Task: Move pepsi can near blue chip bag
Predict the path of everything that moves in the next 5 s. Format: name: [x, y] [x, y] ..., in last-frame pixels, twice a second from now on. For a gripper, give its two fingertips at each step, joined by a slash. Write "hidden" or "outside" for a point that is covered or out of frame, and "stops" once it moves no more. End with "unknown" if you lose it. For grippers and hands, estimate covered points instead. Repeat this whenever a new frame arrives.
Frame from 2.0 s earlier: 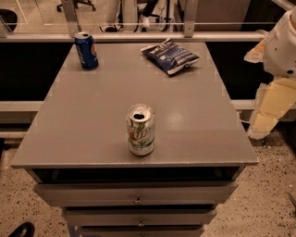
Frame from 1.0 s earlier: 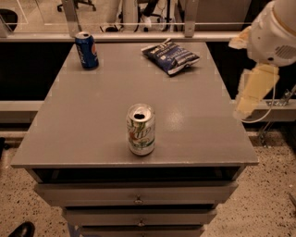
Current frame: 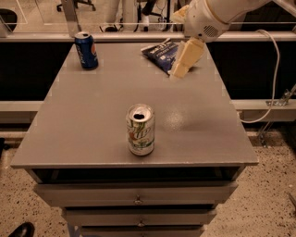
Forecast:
blue pepsi can: [86, 51] [86, 51] [86, 51] [86, 51] [86, 51] [86, 51] [86, 51] [85, 51] [84, 51] [93, 43] [105, 23]
robot gripper: [173, 79]/[172, 18] [170, 78]/[169, 19] [153, 72]/[159, 20] [130, 66]/[145, 22] [108, 64]/[127, 25] [89, 62]/[108, 27] [70, 61]/[89, 31] [64, 60]/[81, 35] [65, 59]/[74, 46] [75, 49]/[83, 36] [86, 28]/[94, 15]

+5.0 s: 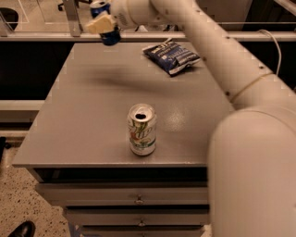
blue pepsi can: [105, 23] [133, 37] [162, 59] [181, 63] [199, 66] [201, 60] [199, 55] [199, 55] [201, 56] stops
robot gripper: [86, 28]/[94, 15] [114, 43]/[121, 28] [144, 64]/[153, 47] [163, 67]/[173, 49] [182, 70]/[194, 51] [184, 63]/[196, 45] [183, 58]/[195, 41] [182, 56]/[195, 40] [177, 62]/[204, 38] [173, 68]/[213, 37] [172, 70]/[212, 39]

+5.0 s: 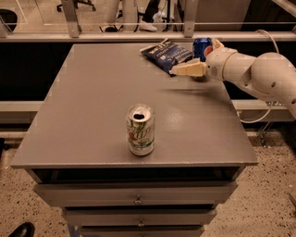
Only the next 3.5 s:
blue pepsi can: [202, 57] [197, 58] [191, 59] [194, 59] [194, 60] [195, 65] [195, 68] [196, 68]
robot gripper: [172, 70]/[212, 39] [168, 74]/[206, 42] [167, 79]/[203, 46] [168, 84]/[205, 52] [167, 92]/[205, 61] [167, 100]/[203, 69] [166, 99]/[203, 67] [168, 97]/[203, 65]

